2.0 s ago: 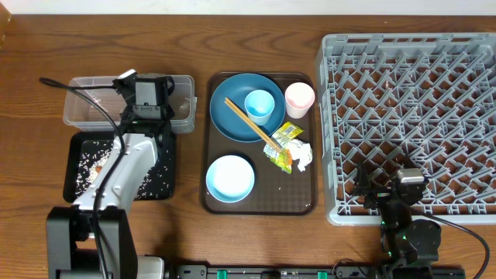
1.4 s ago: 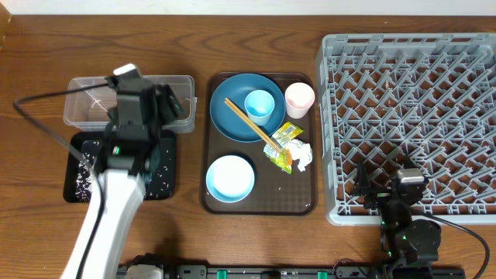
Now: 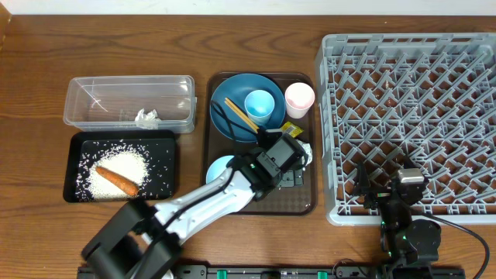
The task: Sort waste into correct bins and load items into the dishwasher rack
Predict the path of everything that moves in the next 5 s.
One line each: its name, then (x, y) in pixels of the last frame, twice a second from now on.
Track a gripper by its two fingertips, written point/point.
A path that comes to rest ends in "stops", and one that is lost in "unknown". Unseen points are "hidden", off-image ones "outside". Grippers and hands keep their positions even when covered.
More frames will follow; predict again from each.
yellow snack wrapper: (282, 146) (282, 147) (282, 148) (265, 134) (224, 99) (180, 86) (135, 87) hidden (119, 112) stops
robot's left gripper: (264, 170)/(296, 169) (270, 161)/(294, 162) (278, 165)/(279, 165) (290, 171)/(290, 171) (255, 139)/(256, 139) (156, 100)/(157, 100) (140, 103)/(141, 102) (140, 105)/(160, 88) (222, 116)/(247, 107) (291, 168)/(316, 167) (293, 156)/(317, 153)

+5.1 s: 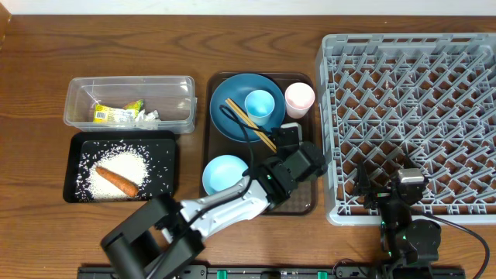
robot's left gripper: (292, 156)/(316, 152) (291, 153)/(314, 149) (295, 154)/(305, 152) (302, 149)/(303, 149) (298, 131)/(299, 131) (179, 97)/(180, 97) (154, 105)/(158, 102) (162, 98)/(189, 82) (207, 105)/(245, 94) (220, 107)/(259, 101) (234, 106)/(259, 102)

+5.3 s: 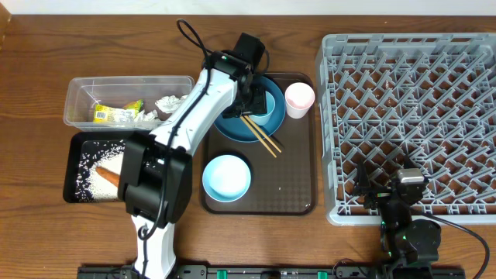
light blue cup: (260, 107) (260, 107) (261, 111) (260, 109) (241, 82) (224, 74) (210, 84) (196, 95) (207, 97) (215, 102) (246, 113)
robot's left gripper: (238, 112)/(260, 109) (241, 110)/(252, 109) (246, 110)/(249, 110) (246, 109)/(246, 109) (225, 91)/(226, 91) (183, 83)/(184, 82) (176, 102)/(176, 102) (179, 99)/(179, 99) (190, 101)/(190, 101) (192, 104)/(192, 104) (232, 113)/(233, 113)
robot's right gripper: (359, 160)/(402, 157) (359, 160)/(402, 157) (359, 160)/(402, 157) (359, 160)/(402, 157) (359, 160)/(402, 157) (359, 160)/(402, 157) (359, 160)/(402, 157) (335, 172)/(365, 161) (334, 182)/(361, 171) (324, 153)/(339, 145) (318, 169)/(323, 143)

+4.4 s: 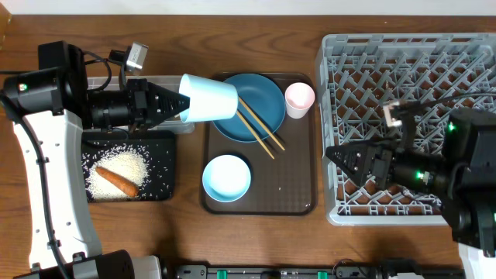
light blue cup: (208, 99) (243, 111) (258, 121) (270, 128) (272, 130) (275, 133) (279, 136) (282, 139) (283, 139) (283, 138) (281, 134)
robot's left gripper: (190, 103)/(191, 103) (226, 111)/(226, 111) (250, 121)/(250, 121) (255, 124)/(255, 124) (258, 127)/(258, 127) (260, 131)/(261, 131) (268, 136)/(269, 136) (265, 135)/(265, 135) (268, 138)/(268, 138) stops
robot's right gripper: (327, 150)/(345, 145) (318, 167)/(325, 144) (307, 180)/(303, 139) (302, 184)/(295, 134) (296, 170)/(298, 125) (299, 172)/(291, 122) (293, 173)/(281, 128) (291, 161)/(284, 132) (292, 167)/(282, 129) (292, 161)/(281, 122) (290, 156)/(282, 124)

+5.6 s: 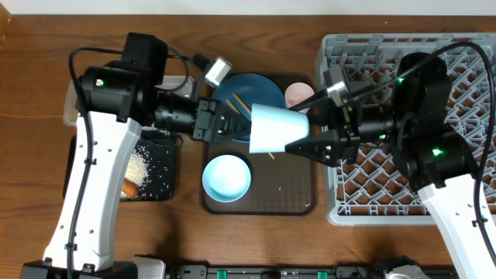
light blue cup: (279, 129) (314, 135) (365, 156) (378, 164) (370, 166) (367, 164) (363, 171) (356, 175) (352, 177) stops
robot's left gripper: (250, 128)/(253, 129) (237, 133)/(243, 134) (213, 118)/(237, 125) (199, 111)/(231, 122) (198, 111)/(231, 122) (198, 111)/(231, 122) (198, 111)/(231, 122) (198, 111)/(231, 122) (198, 111)/(231, 122) (198, 108)/(231, 120) (229, 73)/(261, 85)
robot's right gripper: (286, 145)/(283, 118) (316, 142)/(333, 137) (364, 162)/(390, 164) (369, 165)/(396, 168) (360, 165)/(385, 166) (358, 163)/(383, 164) (354, 171)/(378, 172) (348, 173)/(380, 174) (349, 170)/(387, 171) (351, 154)/(395, 155) (351, 153)/(395, 154)

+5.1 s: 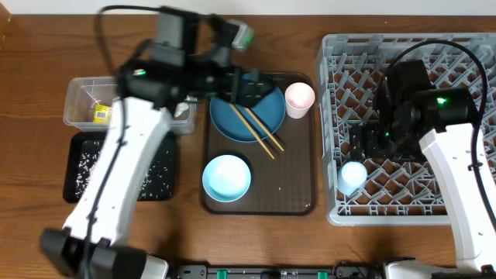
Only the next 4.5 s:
pink cup: (299, 100) (300, 101) (300, 102) (302, 104) (293, 95) (257, 79) (265, 96) (277, 108) (277, 108) (267, 105)
robot's left gripper: (246, 72)/(277, 85) (279, 82)/(301, 83) (282, 103)/(301, 103) (288, 100)/(291, 100) (287, 84)/(288, 84) (215, 82)/(216, 82) (234, 92)/(234, 92) (257, 103)/(257, 103) stops
robot's right gripper: (351, 154)/(395, 155) (352, 155)/(395, 156) (352, 155)/(395, 156) (352, 155)/(395, 156) (352, 155)/(395, 156) (325, 159)/(358, 150) (300, 151)/(302, 126) (304, 142)/(296, 110) (303, 131)/(293, 94) (289, 133)/(275, 95)

